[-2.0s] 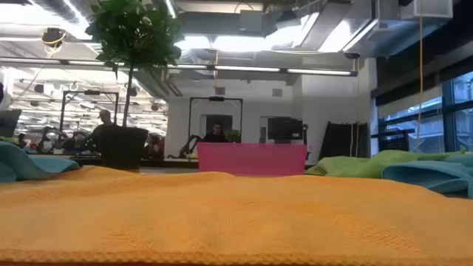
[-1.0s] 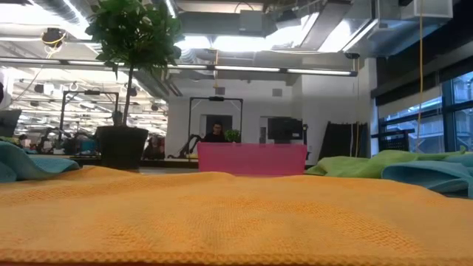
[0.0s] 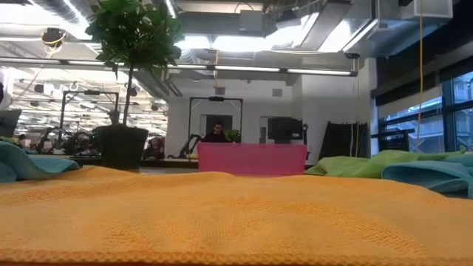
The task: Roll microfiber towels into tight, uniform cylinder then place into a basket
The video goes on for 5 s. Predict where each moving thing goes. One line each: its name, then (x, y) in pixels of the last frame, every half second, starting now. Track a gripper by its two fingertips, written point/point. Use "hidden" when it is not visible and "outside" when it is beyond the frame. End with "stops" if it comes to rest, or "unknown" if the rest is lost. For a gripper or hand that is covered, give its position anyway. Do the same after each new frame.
right gripper: outside outside outside outside outside outside outside (330, 17)/(343, 32) (300, 50)/(326, 60) (310, 75)/(336, 79) (335, 68)/(346, 90)

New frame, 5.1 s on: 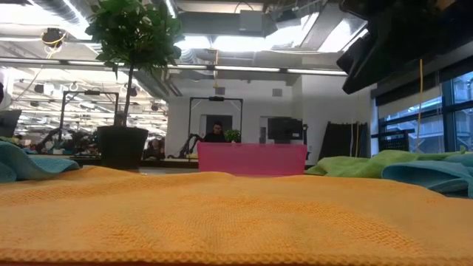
orange microfiber towel: (235, 214) (235, 214) (235, 214) (235, 214) (235, 214) (235, 214) (236, 212) (239, 206) (242, 199) (244, 195) (245, 190)
left gripper: outside outside outside outside outside outside (140, 9)/(129, 18) (173, 18)/(150, 33) (227, 34)/(185, 58) (245, 61)/(223, 82) (261, 84)/(253, 104)
right gripper: (338, 64)/(347, 92) (367, 77)/(394, 111) (425, 118)/(443, 154) (374, 152)/(387, 161) (356, 158)/(365, 161) (355, 172)/(363, 175) (353, 173)/(360, 175) (335, 144)/(340, 147) (309, 106)/(313, 110) (305, 90)/(309, 95) (302, 77)/(305, 82)

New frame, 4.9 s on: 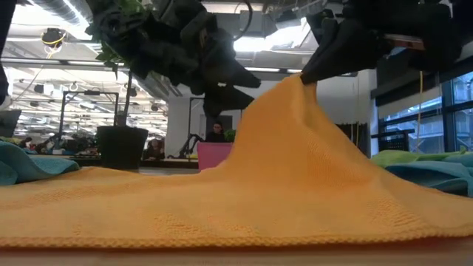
orange microfiber towel: (245, 191) (246, 190) (246, 189) (246, 188) (246, 188) (246, 188) (246, 188) (246, 188) (243, 183) (241, 169) (242, 160)
left gripper: (259, 83)/(253, 101) (265, 83)/(252, 111) (269, 78)/(256, 109) (270, 90)/(252, 114) (259, 98)/(239, 120) (263, 80)/(247, 114) (269, 77)/(252, 111) (271, 85)/(264, 95) (275, 74)/(271, 78) (275, 44)/(271, 48) (272, 30)/(269, 35)
right gripper: (302, 78)/(305, 83) (301, 76)/(304, 81) (301, 76)/(304, 81) (300, 75)/(304, 80) (299, 75)/(303, 80) (299, 75)/(303, 80) (299, 75)/(303, 80) (298, 75)/(302, 80) (315, 64)/(313, 82) (345, 77)/(342, 105) (354, 131)/(364, 143)

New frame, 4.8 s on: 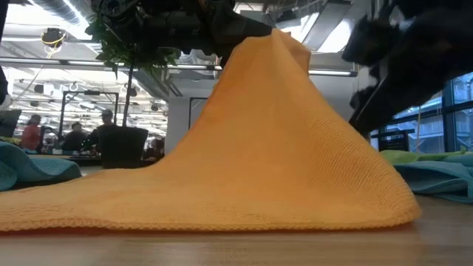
orange microfiber towel: (242, 160) (242, 160) (244, 159) (253, 154) (261, 149) (264, 147) (258, 147) (252, 148) (250, 151) (256, 156) (266, 161)
left gripper: (272, 30)/(269, 35) (272, 30)/(269, 35) (272, 32)/(269, 36) (271, 39)/(268, 43) (270, 46)/(267, 50) (260, 54)/(257, 58) (238, 64)/(235, 68) (216, 74)/(212, 77) (212, 84)/(208, 87) (214, 99)/(209, 103) (212, 118)/(206, 122)
right gripper: (350, 123)/(358, 136) (359, 142)/(373, 154) (366, 152)/(382, 163) (360, 128)/(372, 136) (354, 104)/(362, 108) (344, 88)/(349, 90) (328, 83)/(333, 86) (313, 79)/(317, 81) (306, 79)/(311, 82) (307, 79)/(312, 82) (308, 75)/(314, 78)

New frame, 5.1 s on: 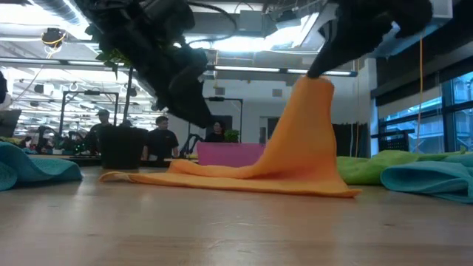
orange microfiber towel: (268, 163) (260, 169) (253, 176) (254, 175) (254, 174) (248, 178) stops
left gripper: (212, 122)/(205, 126) (199, 148)/(193, 147) (187, 175)/(181, 167) (181, 170)/(185, 162) (121, 164)/(141, 154) (98, 179)/(122, 167) (95, 188)/(117, 174) (103, 187)/(113, 182) (109, 185)/(115, 183) stops
right gripper: (308, 75)/(314, 78) (309, 102)/(315, 105) (310, 130)/(315, 133) (306, 131)/(311, 133) (305, 131)/(310, 133) (304, 127)/(308, 130) (299, 109)/(303, 117) (325, 121)/(348, 122) (375, 161)/(407, 168) (372, 187)/(401, 202) (367, 190)/(382, 200)

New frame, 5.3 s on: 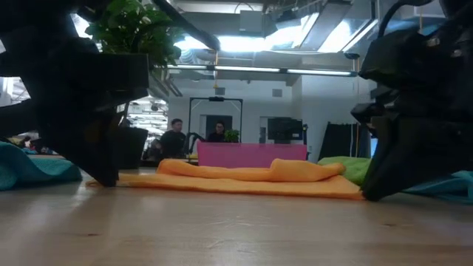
orange microfiber towel: (245, 180) (236, 133) (253, 90) (256, 78) (243, 72) (279, 87) (309, 96) (293, 101) (276, 113) stops
left gripper: (110, 185)/(115, 183) (123, 89)/(128, 86) outside outside outside outside outside outside (266, 39)/(248, 49) (282, 60)/(260, 64) (282, 79)/(261, 83)
right gripper: (364, 192)/(370, 199) (345, 66)/(352, 70) outside outside outside outside outside outside outside outside outside

